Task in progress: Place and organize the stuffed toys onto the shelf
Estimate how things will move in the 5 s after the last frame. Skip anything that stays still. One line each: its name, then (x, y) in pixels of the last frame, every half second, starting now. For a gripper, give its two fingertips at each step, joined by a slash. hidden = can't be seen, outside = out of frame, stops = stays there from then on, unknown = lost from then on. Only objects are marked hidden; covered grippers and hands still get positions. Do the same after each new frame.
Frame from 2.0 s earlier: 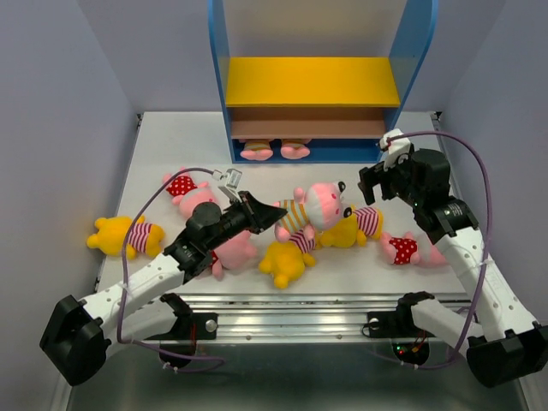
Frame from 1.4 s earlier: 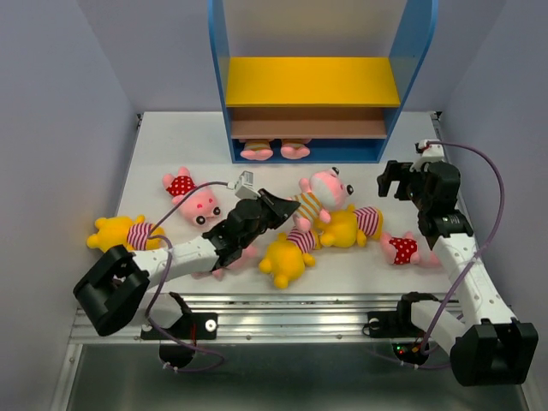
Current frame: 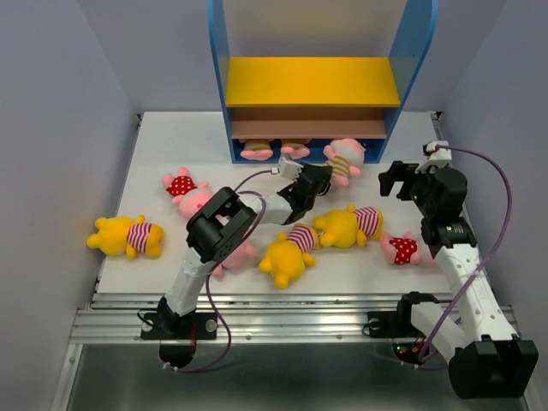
pink plush with orange-striped shirt: (343, 159) (342, 153) (339, 144) (336, 140) (334, 140) (333, 140) (336, 140) stops
robot's left gripper: (329, 168)/(329, 168) (329, 162)/(329, 162) (326, 149)/(326, 149) (324, 147)/(325, 146) (322, 147)/(322, 146) (324, 149)/(324, 147) (323, 157)/(324, 148) (321, 167)/(322, 151) (323, 171)/(325, 155) (316, 185)/(320, 171) (291, 185)/(296, 174)

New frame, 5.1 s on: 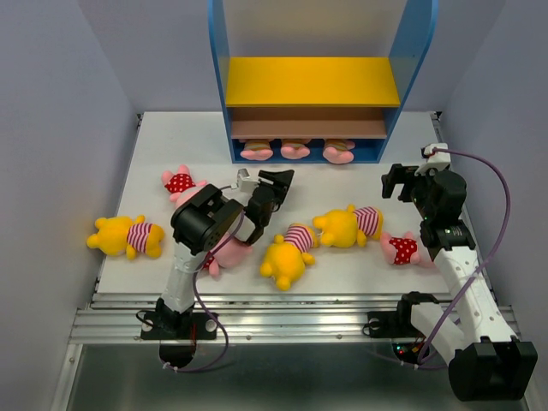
robot's left gripper: (288, 182)/(293, 170) (290, 158)/(295, 147) (287, 162)/(293, 151) (283, 157)/(289, 145) (286, 153)/(287, 151) (289, 150)/(289, 149) (290, 150)/(291, 148) (291, 153)/(293, 151) (288, 162)/(295, 150) (284, 168)/(292, 155) (287, 159)/(293, 149)

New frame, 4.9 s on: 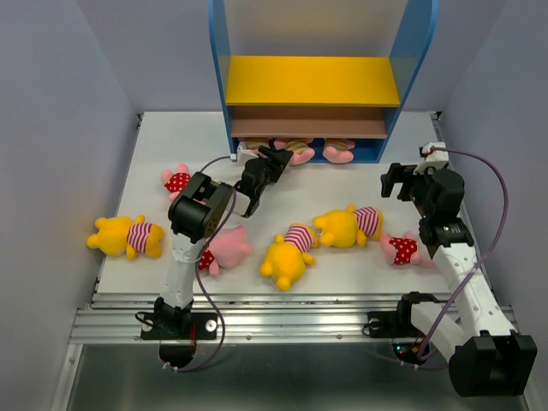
robot's left gripper: (285, 163)/(292, 152) (289, 158)/(294, 149) (287, 163)/(295, 152) (292, 163)/(299, 152) (295, 156)/(301, 146) (298, 152)/(299, 151) (298, 149)/(298, 149) (291, 148)/(291, 148) (290, 151)/(290, 151) (287, 155)/(290, 148) (284, 162)/(290, 151)

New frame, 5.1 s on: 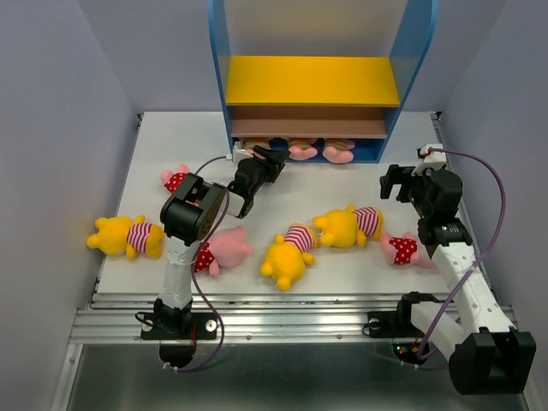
yellow frog plush with striped shirt: (348, 226) (348, 226) (348, 226) (348, 226) (348, 226) (348, 227) (350, 215) (334, 189) (328, 185) (334, 192) (336, 195)
robot's left gripper: (284, 163)/(289, 152) (278, 178)/(286, 170) (222, 158)/(250, 159) (205, 181)/(235, 186) (201, 182)/(232, 187) (203, 183)/(233, 188) (222, 188)/(249, 199) (271, 202)/(285, 218) (306, 200)/(314, 223) (321, 206)/(324, 229) (329, 218)/(329, 230)
robot's right gripper: (383, 176)/(414, 175) (369, 190)/(397, 178) (350, 236)/(359, 208) (359, 239)/(361, 208) (341, 245)/(337, 215) (338, 241)/(337, 223) (339, 218)/(339, 216) (327, 179)/(327, 178) (336, 167)/(335, 167) (342, 177)/(342, 177) (344, 179)/(343, 178)

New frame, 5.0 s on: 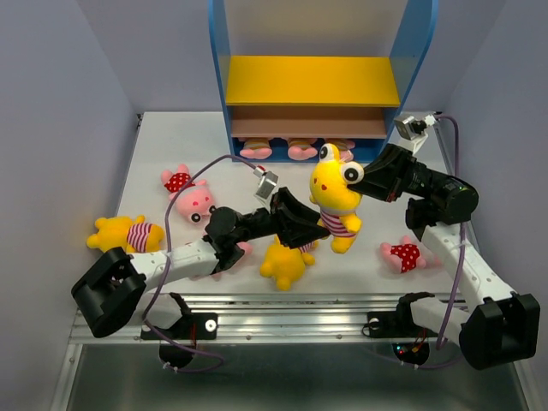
yellow frog plush with striped shirt: (336, 195) (324, 185) (292, 164) (275, 164) (267, 143) (263, 124) (258, 112) (255, 105) stops
robot's left gripper: (329, 218)/(329, 230) (321, 220)/(321, 220) (272, 192)/(272, 192) (258, 187)/(258, 187) (257, 164)/(257, 164) (254, 141)/(254, 141) (249, 121)/(249, 121) (249, 117)/(250, 116) (246, 122)/(253, 118) (241, 133)/(256, 125) (238, 125)/(252, 119)
robot's right gripper: (344, 179)/(343, 178) (351, 183)/(342, 168) (352, 162)/(364, 150) (353, 202)/(373, 189) (357, 200)/(379, 185) stops

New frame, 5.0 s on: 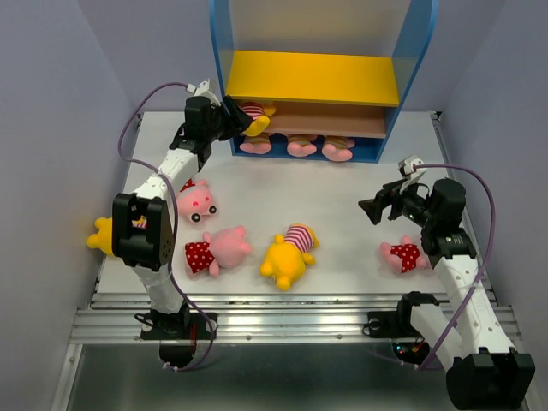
robot's left gripper: (238, 125)/(252, 119) (244, 127)/(247, 125) (247, 122)/(249, 121) (246, 120)/(251, 118) (234, 131)/(247, 127) (236, 162)/(245, 157) (243, 166)/(250, 159) (243, 153)/(250, 144) (239, 148)/(246, 139) (240, 150)/(245, 144) (242, 146)/(242, 146)

